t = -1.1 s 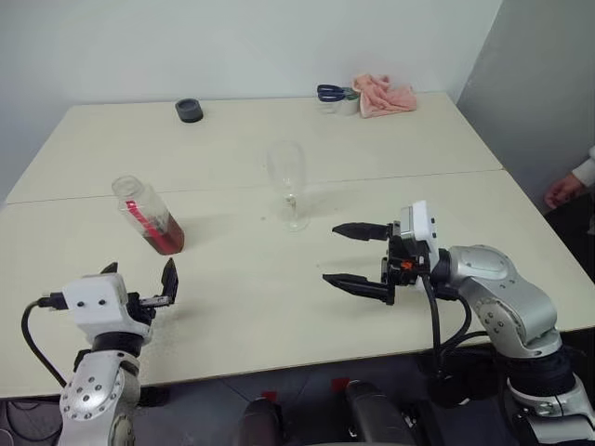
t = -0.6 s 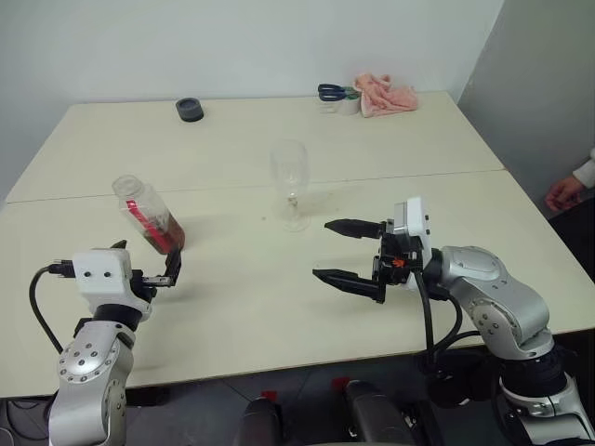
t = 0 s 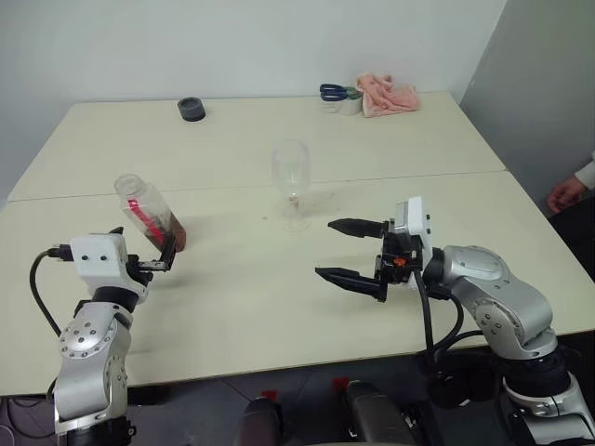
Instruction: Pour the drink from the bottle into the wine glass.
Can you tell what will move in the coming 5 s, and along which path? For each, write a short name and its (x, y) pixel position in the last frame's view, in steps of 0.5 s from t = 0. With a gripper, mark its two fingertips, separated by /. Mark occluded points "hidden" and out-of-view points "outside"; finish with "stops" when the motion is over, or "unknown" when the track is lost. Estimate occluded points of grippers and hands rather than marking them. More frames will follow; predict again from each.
clear plastic bottle with red label: (150, 216) (158, 212) (159, 212) (219, 123) (236, 121) (247, 113) (255, 112) (257, 107) (256, 103) stops
left gripper: (123, 227)/(173, 232) (142, 206)/(189, 208) (142, 203)/(180, 203) (205, 93)/(243, 126) (220, 95)/(261, 125) (229, 86)/(267, 120) (243, 85)/(258, 126) (242, 79)/(252, 122) (242, 76)/(247, 118) (242, 74)/(244, 117) (241, 75)/(240, 116)
right gripper: (327, 224)/(315, 269) (338, 221)/(324, 263) (342, 214)/(324, 253) (370, 149)/(337, 177) (362, 143)/(328, 170) (352, 143)/(320, 173) stops

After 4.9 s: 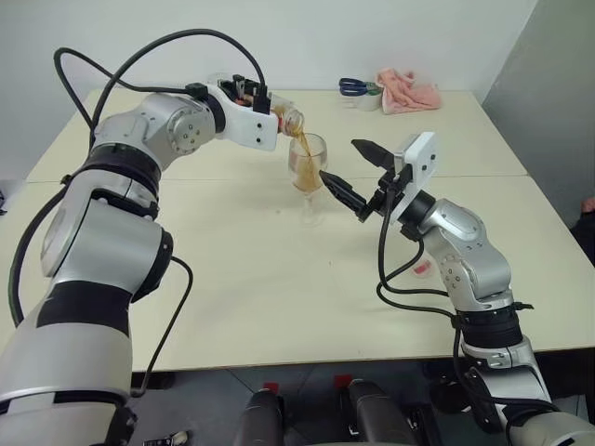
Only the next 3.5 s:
clear plastic bottle with red label: (254, 102) (252, 97) (258, 95) (258, 93) (199, 133) (184, 187) (184, 196) (183, 198)
left gripper: (243, 76)/(242, 118) (240, 70)/(239, 112) (243, 67)/(246, 110) (240, 64)/(263, 107) (179, 125)/(215, 133) (163, 180)/(206, 180) (163, 196)/(214, 196) (165, 211)/(218, 211)
right gripper: (351, 140)/(319, 171) (349, 141)/(317, 172) (349, 142)/(318, 174) (347, 143)/(316, 174) (332, 198)/(313, 241) (323, 216)/(306, 260) stops

